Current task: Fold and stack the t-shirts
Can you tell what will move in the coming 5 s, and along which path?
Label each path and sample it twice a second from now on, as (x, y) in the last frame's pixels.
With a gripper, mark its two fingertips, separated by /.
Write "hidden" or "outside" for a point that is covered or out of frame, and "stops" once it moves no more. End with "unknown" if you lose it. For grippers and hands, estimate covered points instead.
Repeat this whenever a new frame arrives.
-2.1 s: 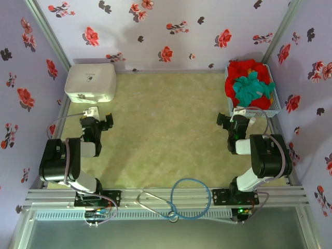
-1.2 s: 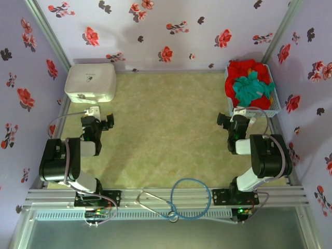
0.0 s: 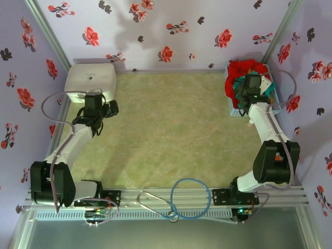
teal t-shirt: (252, 89) (251, 90) (250, 91) (250, 89) (233, 93) (212, 99) (190, 110) (165, 127) (163, 129) (163, 128) (168, 125)
robot's left gripper: (95, 108)/(113, 104) (105, 120)/(117, 117) (106, 123)/(118, 119) (105, 124)/(117, 120) (105, 124)/(119, 120) (109, 113)/(123, 109) (103, 110)/(118, 105) (106, 124)/(120, 119) (123, 144)/(135, 139) (125, 144)/(133, 141) (129, 137)/(136, 135)
robot's right gripper: (244, 89)/(259, 101) (243, 88)/(254, 98) (243, 92)/(248, 97) (245, 92)/(246, 93) (245, 82)/(245, 82) (217, 75)/(217, 75) (158, 110)/(160, 110) (151, 120)/(168, 114) (163, 131)/(176, 129) (162, 128)/(165, 128) (172, 117)/(172, 117)

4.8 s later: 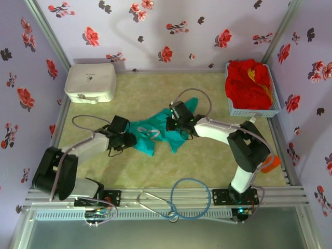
teal t-shirt: (163, 128) (175, 120) (168, 129) (166, 131) (165, 132) (166, 132) (166, 132) (152, 133) (147, 134) (147, 134) (153, 131)
robot's left gripper: (126, 145)/(133, 142) (134, 111)/(141, 109) (113, 105)/(123, 102) (122, 133)/(133, 130) (148, 119)/(157, 120) (147, 128)/(155, 131) (142, 127)/(142, 127) (118, 126)/(118, 126) (109, 135)/(118, 131) (121, 159)/(130, 154) (125, 161)/(130, 158)
robot's right gripper: (169, 122)/(169, 122) (166, 120)/(167, 120) (139, 142)/(143, 140) (150, 127)/(165, 122) (177, 112)/(192, 116) (180, 115)/(193, 120) (186, 115)/(197, 121) (189, 117)/(201, 123) (195, 114)/(206, 119) (200, 115)/(205, 119) (204, 113)/(204, 113)

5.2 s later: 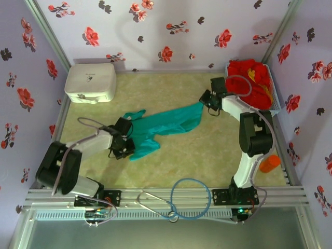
teal t-shirt: (157, 129) (163, 100) (163, 110) (163, 121) (162, 127) (161, 131) (160, 132) (160, 132) (160, 132) (160, 132) (159, 129)
robot's left gripper: (131, 154)/(131, 154) (135, 121)/(135, 121) (129, 123)/(129, 123) (118, 126)/(118, 126) (113, 146)/(113, 145) (114, 127)/(124, 123) (147, 106)/(157, 108) (153, 113)/(160, 116) (153, 116)/(153, 116) (147, 110)/(147, 110) (124, 96)/(124, 96)
robot's right gripper: (205, 101)/(205, 101) (211, 69)/(211, 69) (197, 125)/(197, 125) (211, 138)/(211, 138) (216, 139)/(219, 141) (203, 121)/(218, 129) (194, 112)/(208, 118) (190, 108)/(203, 113) (178, 101)/(190, 104) (182, 104)/(182, 104) (195, 88)/(195, 88)

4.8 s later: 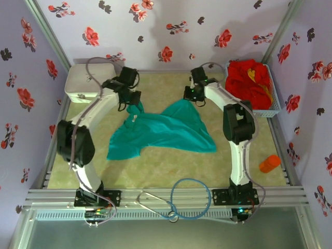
teal t-shirt: (161, 131) (157, 126) (158, 136) (159, 136) (159, 136) (159, 136) (160, 135) (162, 129) (164, 122) (164, 106) (168, 109)
robot's left gripper: (133, 100)/(133, 100) (115, 111)/(115, 111) (112, 132)/(112, 132) (114, 145)/(120, 143) (105, 135)/(111, 131) (108, 128)/(112, 124) (111, 129)/(112, 127) (114, 100)/(114, 100) (113, 85)/(113, 85) (122, 50)/(122, 50) (132, 55)/(135, 55)
robot's right gripper: (187, 98)/(187, 98) (197, 103)/(197, 103) (207, 125)/(208, 125) (211, 125)/(211, 125) (210, 123)/(210, 123) (209, 123)/(209, 123) (209, 122)/(209, 122) (211, 104)/(211, 104) (213, 94)/(213, 94) (215, 85)/(215, 85) (216, 84)/(220, 86)

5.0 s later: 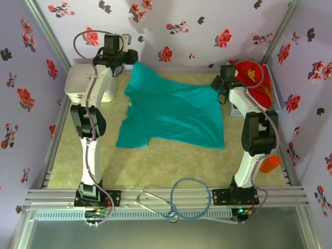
robot's left gripper: (132, 55)/(135, 55) (121, 84)/(132, 83) (114, 134)/(123, 130) (116, 154)/(125, 148) (118, 152)/(123, 149) (119, 138)/(128, 133) (125, 134)/(125, 134) (130, 124)/(132, 123) (126, 128)/(134, 124) (128, 131)/(134, 126) (133, 129)/(136, 127)
robot's right gripper: (216, 84)/(221, 86) (208, 92)/(222, 100) (210, 118)/(222, 126) (210, 129)/(222, 136) (208, 130)/(219, 136) (206, 129)/(218, 136) (205, 129)/(217, 136) stops

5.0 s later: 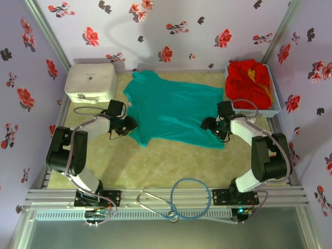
teal t-shirt: (169, 110) (169, 110) (168, 112) (166, 116) (164, 120) (164, 120) (159, 122) stops
robot's left gripper: (133, 129)/(136, 127) (131, 131)/(131, 131) (128, 146)/(128, 146) (114, 168)/(120, 161) (115, 139)/(123, 134) (121, 127)/(124, 126) (106, 133)/(106, 133) (105, 145)/(113, 138) (114, 161)/(121, 155) (118, 176)/(125, 170) (120, 177)/(125, 173)
robot's right gripper: (204, 127)/(215, 134) (204, 127)/(215, 134) (204, 128)/(215, 135) (205, 129)/(216, 136) (207, 128)/(218, 135) (209, 129)/(221, 136) (217, 134)/(228, 142) (218, 138)/(229, 146) (217, 144)/(225, 150) stops

